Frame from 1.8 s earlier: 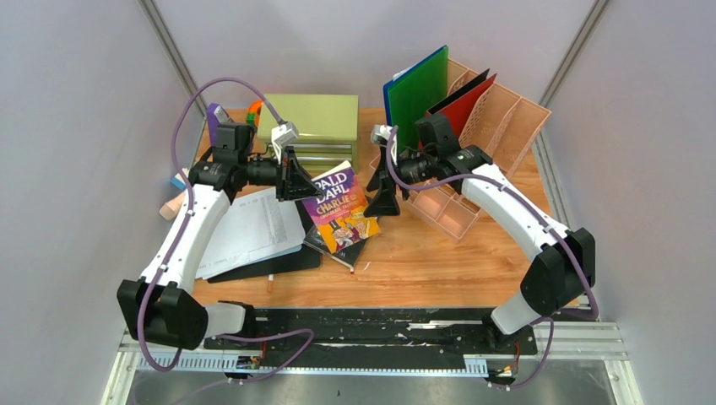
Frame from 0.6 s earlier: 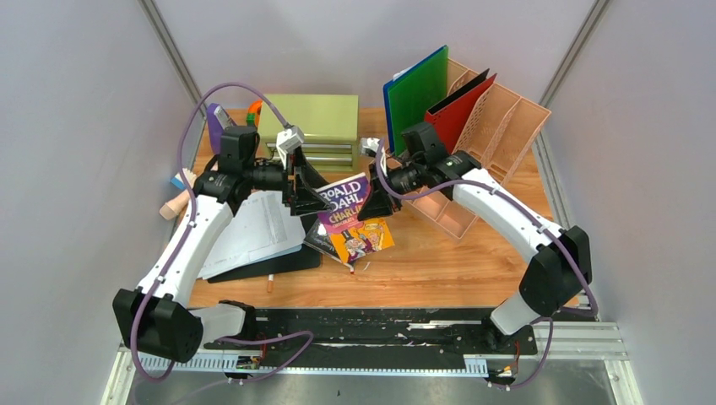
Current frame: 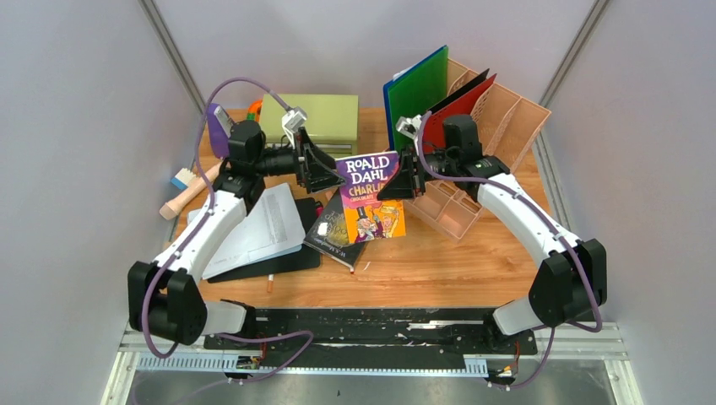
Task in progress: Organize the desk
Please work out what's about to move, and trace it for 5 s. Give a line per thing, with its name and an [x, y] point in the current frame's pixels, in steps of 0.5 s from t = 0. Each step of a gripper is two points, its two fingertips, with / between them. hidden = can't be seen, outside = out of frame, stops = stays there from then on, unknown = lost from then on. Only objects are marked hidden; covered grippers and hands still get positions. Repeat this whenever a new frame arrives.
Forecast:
purple and orange Roald Dahl book: [371, 198] [383, 190] [402, 155] [433, 123] [463, 118] [470, 127] [470, 138] [469, 147] [466, 153] stops
robot's left gripper: [341, 166]/[347, 180] [371, 167]/[372, 169] [390, 128]/[390, 129] [433, 96]/[435, 98] [466, 100]/[469, 103] [469, 118]/[471, 120] [472, 124]/[474, 126] [472, 134]/[475, 136] [462, 125]/[482, 140] [450, 131]/[469, 158] [359, 203]/[364, 235]
robot's right gripper: [377, 196]/[377, 194] [384, 193]/[384, 191] [448, 162]/[464, 148] [482, 165]/[508, 158] [502, 169]/[531, 167] [508, 168]/[538, 166] [508, 170]/[539, 168] [508, 170]/[538, 168] [507, 171]/[537, 169] [500, 175]/[528, 170] [469, 187]/[490, 172]

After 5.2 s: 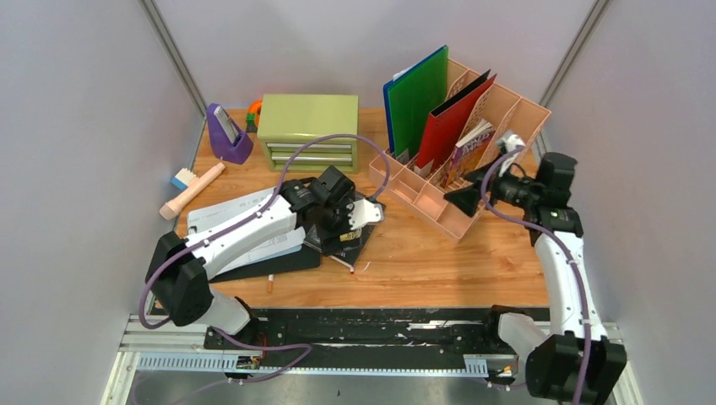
black book with gold moon: [343, 225] [343, 225] [343, 225] [342, 224] [341, 222] [340, 222] [339, 222] [339, 223] [340, 219] [341, 226] [357, 213]
robot's left gripper: [336, 220]/[341, 251] [303, 207]/[318, 230] [312, 207]/[329, 218] [320, 207]/[337, 213] [325, 209]/[340, 214] [326, 208]/[337, 210] [332, 205]/[333, 205] [332, 205]/[332, 205] [332, 199]/[332, 199] [334, 212]/[334, 212] [333, 192]/[337, 215]
robot's right gripper: [444, 195]/[462, 176] [388, 226]/[399, 201] [366, 244]/[376, 218] [363, 247]/[372, 223] [360, 243]/[370, 220] [360, 243]/[370, 220] [362, 244]/[372, 220] [364, 221]/[378, 191] [370, 205]/[384, 176] [365, 221]/[366, 205] [374, 210]/[374, 207]

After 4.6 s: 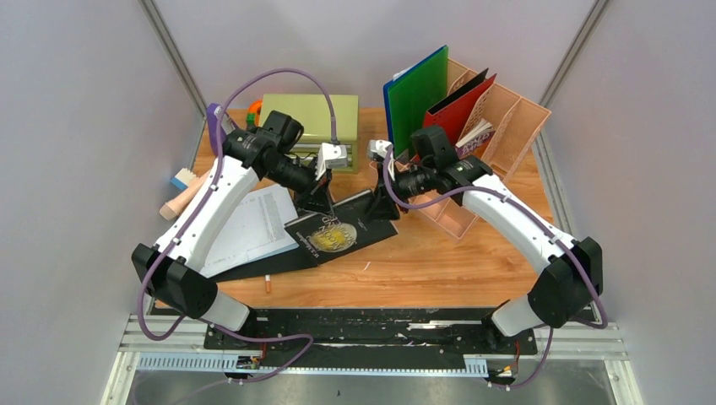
black book with gold moon: [341, 227] [359, 211] [376, 195] [393, 178] [393, 182] [374, 197] [365, 214] [364, 228] [370, 226] [408, 180] [414, 161]
robot's left gripper: [334, 213]/[334, 213] [329, 185]/[336, 211] [312, 152]/[327, 166] [341, 159]/[346, 167] [366, 175]/[366, 179] [354, 184]/[354, 188] [347, 216]/[348, 220] [349, 217]/[349, 222] [352, 208]/[352, 222] [332, 149]/[347, 173] [353, 138]/[364, 146]
robot's right gripper: [365, 219]/[365, 212] [379, 204]/[380, 201] [423, 167]/[424, 165] [424, 171]/[425, 170] [425, 175]/[424, 173] [424, 186]/[429, 165] [389, 216]/[393, 186] [378, 233]/[378, 210] [378, 226]/[378, 221] [421, 180]/[422, 178] [429, 155]/[429, 154]

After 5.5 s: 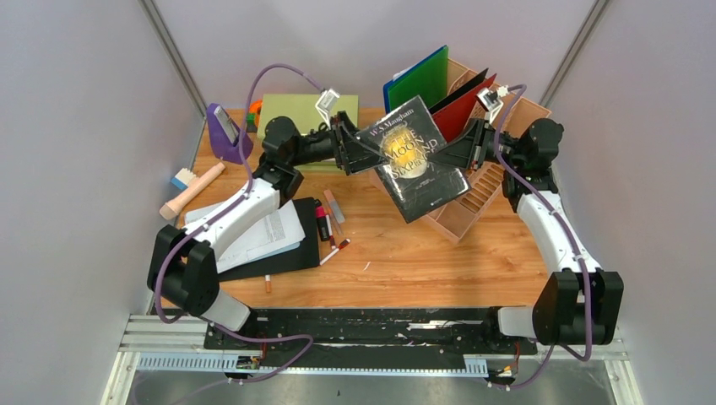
black book with gold moon: [413, 159] [414, 163] [417, 166] [420, 156] [423, 130] [439, 135] [456, 147] [465, 152] [468, 146] [470, 141] [476, 142]
robot's left gripper: [385, 147]/[388, 158] [391, 161]/[390, 165] [395, 162]/[395, 163] [400, 155]/[401, 156] [407, 128]/[410, 131] [430, 133]/[434, 137] [446, 145]/[449, 149] [457, 141]/[460, 146] [454, 142]/[458, 147] [462, 136]/[466, 140] [467, 140]/[472, 144]
robot's right gripper: [428, 156]/[428, 155] [430, 159]/[430, 158] [431, 162]/[431, 161] [470, 145]/[479, 141] [499, 152]/[513, 153] [507, 158]/[524, 158] [509, 159]/[527, 158] [517, 159]/[537, 158] stops

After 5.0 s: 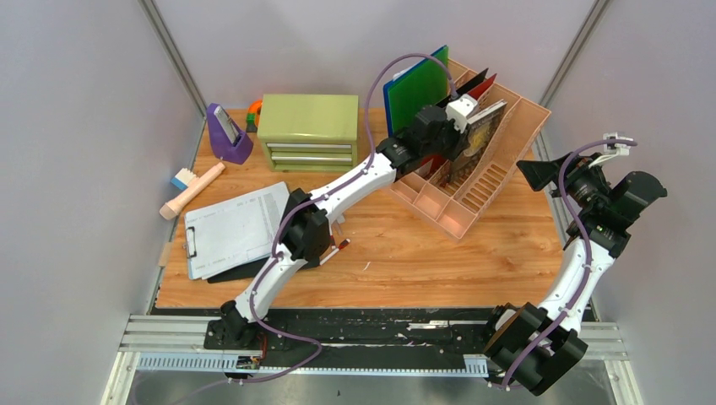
black book with gold moon: [475, 142] [477, 141] [476, 143] [469, 155] [468, 157] [467, 157] [467, 157] [468, 156] [470, 154] stops
robot's left gripper: [467, 141]/[471, 144] [471, 139]/[475, 143] [472, 139]/[477, 143] [474, 136]/[480, 142] [473, 135]/[483, 144] [458, 129]/[478, 148] [455, 140]/[473, 158] [460, 158]/[465, 162] [463, 152]/[467, 155] [467, 146]/[471, 149] [469, 146]/[473, 149]

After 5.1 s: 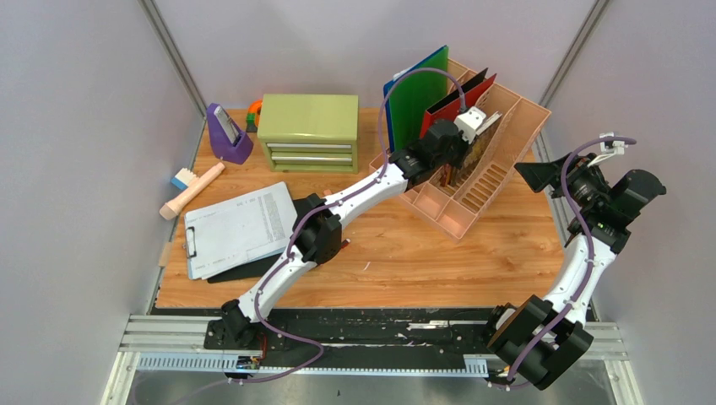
robot's left gripper: [468, 146]/[473, 149] [474, 128]/[483, 134] [472, 124]/[487, 135] [475, 120]/[488, 130] [475, 126]/[487, 137] [478, 130]/[485, 136] [479, 131]/[483, 134] [477, 132]/[481, 135] stops

